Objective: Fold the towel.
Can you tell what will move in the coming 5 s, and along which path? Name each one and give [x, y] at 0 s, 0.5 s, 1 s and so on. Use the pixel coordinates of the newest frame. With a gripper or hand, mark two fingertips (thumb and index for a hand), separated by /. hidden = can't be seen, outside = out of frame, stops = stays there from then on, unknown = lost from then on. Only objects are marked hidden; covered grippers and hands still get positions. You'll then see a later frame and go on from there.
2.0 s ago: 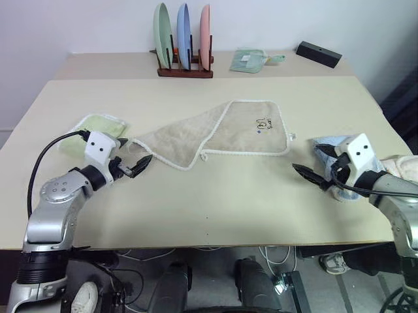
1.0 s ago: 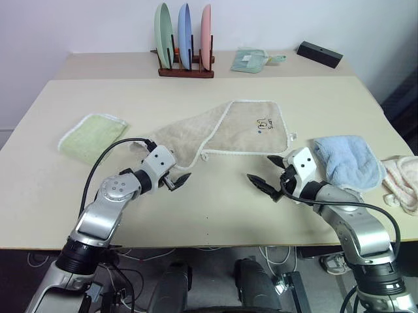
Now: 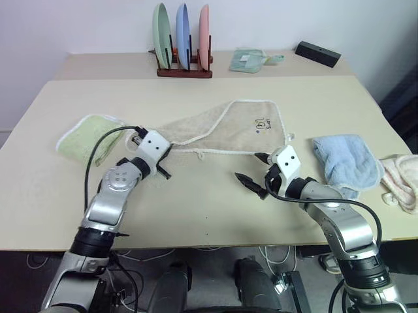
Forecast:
beige towel with white trim: [217, 130] [209, 141] [196, 149] [191, 149] [191, 149] [197, 95] [201, 40] [208, 141] [209, 147] stops
left gripper: [171, 144]/[173, 145] [135, 158]/[137, 160] [115, 168]/[117, 170] [123, 168]/[125, 170] [125, 168]/[127, 170] [105, 76]/[107, 77] [88, 0]/[91, 1] [121, 136]/[123, 138] [122, 131]/[124, 133] [135, 131]/[137, 132] [117, 122]/[141, 122]
right gripper: [254, 154]/[234, 173] [256, 149]/[236, 168] [276, 124]/[256, 148] [268, 118]/[259, 144] [254, 127]/[254, 133] [291, 59]/[290, 63] [325, 5]/[323, 8] [300, 149]/[299, 151] [298, 136]/[297, 139] [288, 127]/[287, 131] [322, 122]/[304, 139]

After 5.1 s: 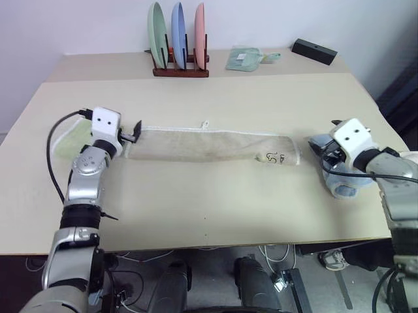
beige towel with white trim: [210, 145] [210, 145] [214, 146] [228, 146] [223, 146] [218, 147] [217, 147] [217, 147] [216, 147] [216, 147] [219, 144]
left gripper: [112, 119]/[141, 120] [197, 139]/[215, 164] [212, 151]/[230, 178] [208, 152]/[226, 178] [207, 150]/[226, 176] [207, 148]/[226, 173] [203, 149]/[222, 173] [198, 152]/[218, 174] [185, 159]/[203, 173] [171, 160]/[174, 152] [189, 152]/[192, 146]
right gripper: [331, 121]/[308, 142] [290, 166]/[272, 162] [293, 152]/[290, 147] [309, 150]/[308, 147] [274, 153]/[272, 152] [238, 155]/[236, 157] [241, 144]/[232, 156] [244, 134]/[243, 136] [237, 136]/[232, 142] [234, 117]/[216, 141] [236, 122]/[215, 145]
human hand: outside outside outside [395, 96]/[390, 99] [390, 93]/[386, 96] [385, 90]/[381, 94] [385, 90]/[381, 94] [383, 88]/[380, 93] outside outside outside

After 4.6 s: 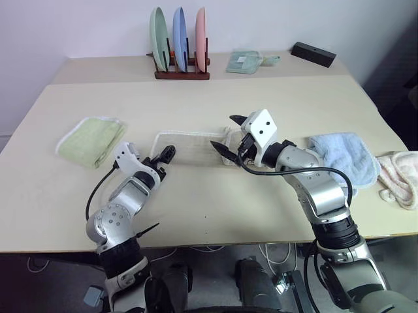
beige towel with white trim: [216, 147] [220, 143] [224, 138] [225, 139] [223, 145] [222, 147] [222, 149] [221, 149] [221, 149] [231, 140] [322, 150]
left gripper: [170, 155]/[173, 146] [194, 151]/[197, 146] [219, 146]/[221, 146] [237, 150]/[239, 152] [224, 146]/[231, 151] [201, 125]/[208, 129] [210, 142]/[211, 144] [190, 151]/[191, 153] [189, 160]/[190, 162] [191, 161]/[193, 163] [211, 162]/[213, 163]
right gripper: [229, 117]/[210, 141] [237, 123]/[217, 146] [245, 129]/[224, 152] [258, 133]/[237, 155] [270, 139]/[257, 153] [251, 129]/[249, 131] [228, 144]/[226, 146] [254, 146]/[236, 153] [238, 152]/[231, 151] [245, 145]/[243, 142] [328, 164]/[326, 160]

